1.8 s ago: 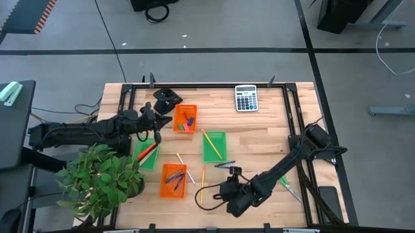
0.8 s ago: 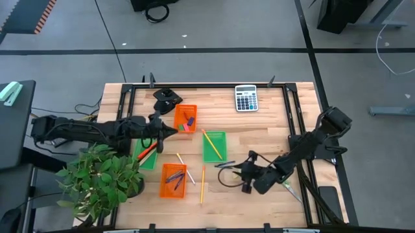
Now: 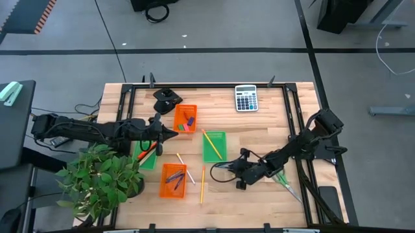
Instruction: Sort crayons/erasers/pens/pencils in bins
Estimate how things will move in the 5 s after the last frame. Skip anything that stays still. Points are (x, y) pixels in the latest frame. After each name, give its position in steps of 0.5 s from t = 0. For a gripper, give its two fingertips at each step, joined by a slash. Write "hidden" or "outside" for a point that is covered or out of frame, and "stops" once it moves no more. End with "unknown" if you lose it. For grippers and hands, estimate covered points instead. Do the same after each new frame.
grey-blue pen: (226, 164) (226, 164) (226, 164) (227, 167) (227, 169) (225, 172) (214, 176) (187, 177) (177, 179) (175, 180) (175, 182)
blue pen: (224, 167) (224, 167) (224, 168) (221, 179) (220, 188) (218, 193) (218, 196) stops
robot's right gripper: (228, 170)/(228, 166) (231, 169)/(232, 166) (232, 171)/(232, 170) (228, 175)/(228, 175) (225, 173)/(226, 168) (225, 171)/(225, 170) (216, 177)/(216, 176) (193, 176)/(192, 175) (176, 184)/(175, 182) (174, 187)/(173, 185) (177, 188)/(175, 180)

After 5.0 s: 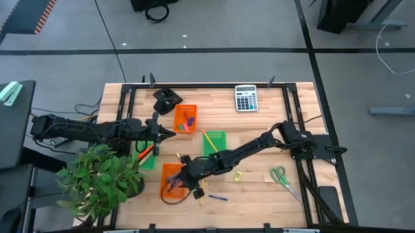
blue pen: (218, 197) hidden (218, 197) (218, 197) (218, 197) (210, 194) (186, 186) (175, 185) (174, 183) (175, 182) (179, 184)
robot's right gripper: (177, 188)/(175, 180) (207, 202)/(206, 195) (215, 200)/(216, 194) (218, 200)/(220, 194) (220, 198)/(220, 196) (211, 195)/(211, 193) (187, 187)/(187, 186) (176, 187)/(175, 185) (175, 183)/(174, 180) (175, 182)/(174, 176) (175, 177)/(174, 171)

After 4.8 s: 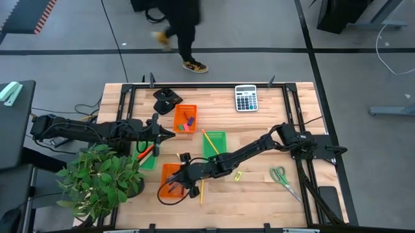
robot's right gripper: (175, 181)/(173, 175) (182, 174)/(181, 168) (193, 170)/(195, 165) (201, 179)/(204, 174) (202, 183)/(204, 178) (202, 180)/(204, 175) (204, 180)/(207, 175) (208, 182)/(209, 176) (204, 187)/(203, 181) stops

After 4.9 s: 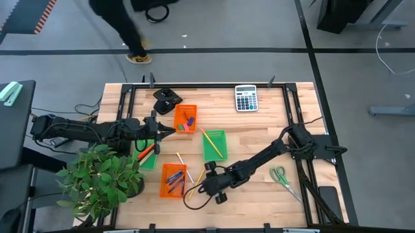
yellow pencil: (197, 183) (197, 184) (197, 182) (203, 188) (205, 189) (204, 188) (203, 188) (203, 188) hidden hidden (207, 194)
yellow pencil: (212, 144) (212, 144) (213, 144) (213, 152) stops
green plastic bin: (215, 146) (215, 146) (215, 146) (217, 153) stops
robot's right gripper: (206, 188)/(204, 182) (198, 187)/(197, 182) (200, 182)/(198, 176) (205, 193)/(203, 189) (203, 190)/(202, 187) (196, 192)/(196, 191) (201, 194)/(198, 188) (200, 195)/(198, 190) (199, 198)/(198, 196) (198, 207)/(197, 206) (197, 206)/(195, 201)

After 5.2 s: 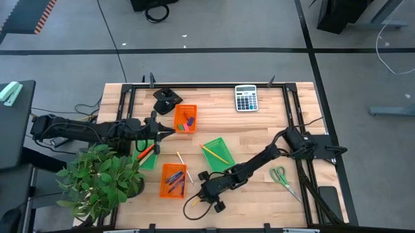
yellow pencil: (207, 194) (208, 194) (212, 191) (215, 175) (215, 148) (215, 150) (215, 150) (214, 151) (213, 151) (214, 152) (218, 153)
robot's right gripper: (200, 201)/(197, 196) (201, 199)/(200, 198) (205, 201)/(204, 199) (201, 171)/(201, 169) (203, 146)/(203, 144) (204, 148)/(205, 146) (204, 146)/(205, 144) (204, 147)/(205, 142) (225, 169)/(224, 163) (222, 172)/(221, 166) (220, 171)/(219, 166)

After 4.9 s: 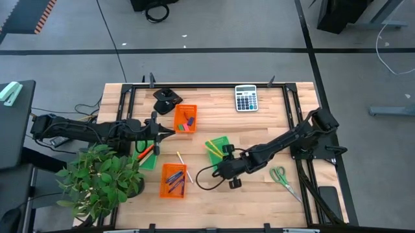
robot's right gripper: (222, 171)/(221, 165) (226, 172)/(225, 166) (223, 171)/(223, 167) (223, 172)/(223, 170) (218, 172)/(218, 170) (226, 166)/(225, 164) (238, 159)/(239, 157) (233, 160)/(234, 158) (237, 158)/(238, 156) (210, 177)/(211, 175) (199, 184)/(199, 182)

